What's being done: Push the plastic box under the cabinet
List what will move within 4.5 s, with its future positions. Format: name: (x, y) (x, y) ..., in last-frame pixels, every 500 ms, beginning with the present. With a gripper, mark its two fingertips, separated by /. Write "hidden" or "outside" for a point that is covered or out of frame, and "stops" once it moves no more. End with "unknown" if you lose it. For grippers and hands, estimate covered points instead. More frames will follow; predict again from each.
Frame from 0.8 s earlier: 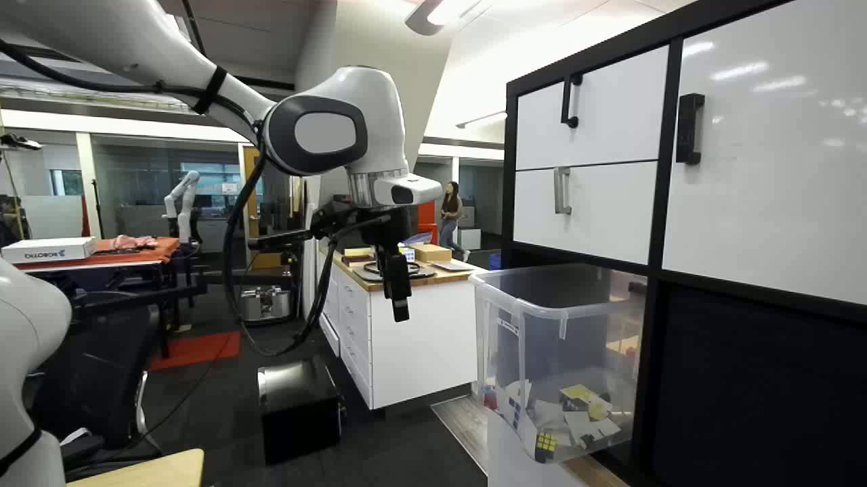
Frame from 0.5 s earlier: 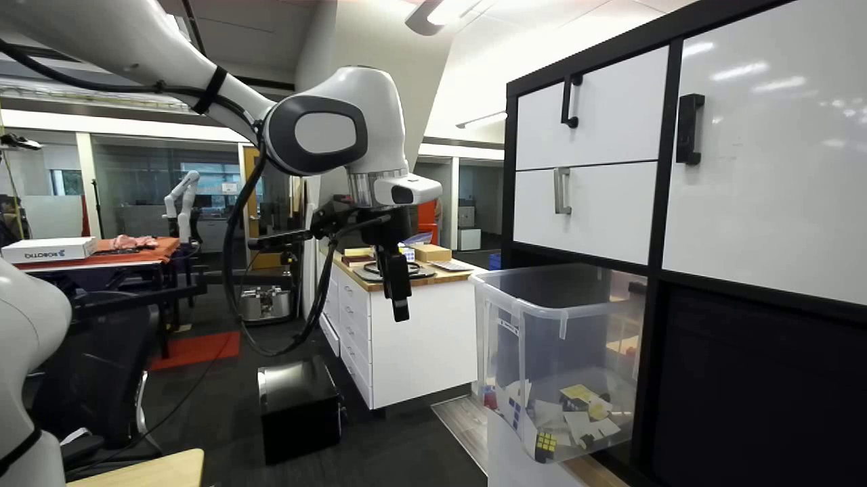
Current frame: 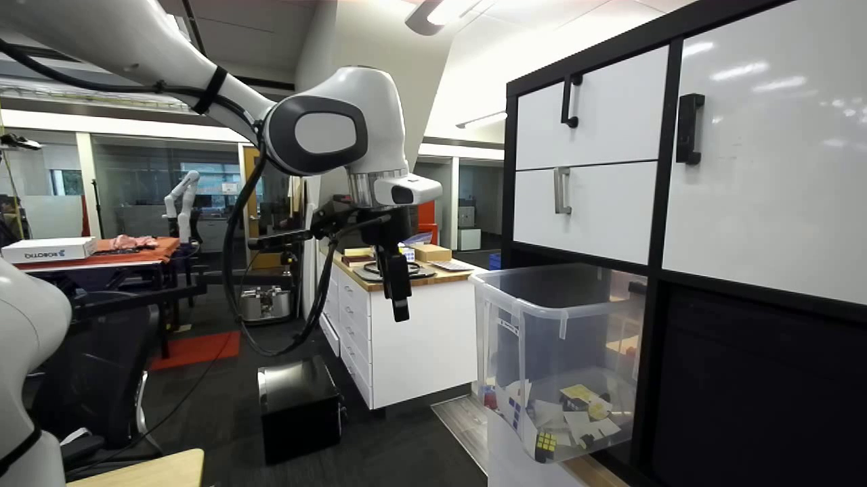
clear plastic box: (565, 356) (565, 356) (565, 356) (565, 356) (566, 356) (583, 352) (590, 350) (597, 348) stops
black robot gripper: (402, 319)/(389, 298) (413, 324)/(398, 301) (457, 329)/(436, 306) (496, 343)/(468, 321) (520, 349)/(488, 326) (541, 345)/(504, 326) (550, 341)/(513, 323) (558, 338)/(521, 320) (541, 341)/(505, 322) (518, 345)/(483, 325)

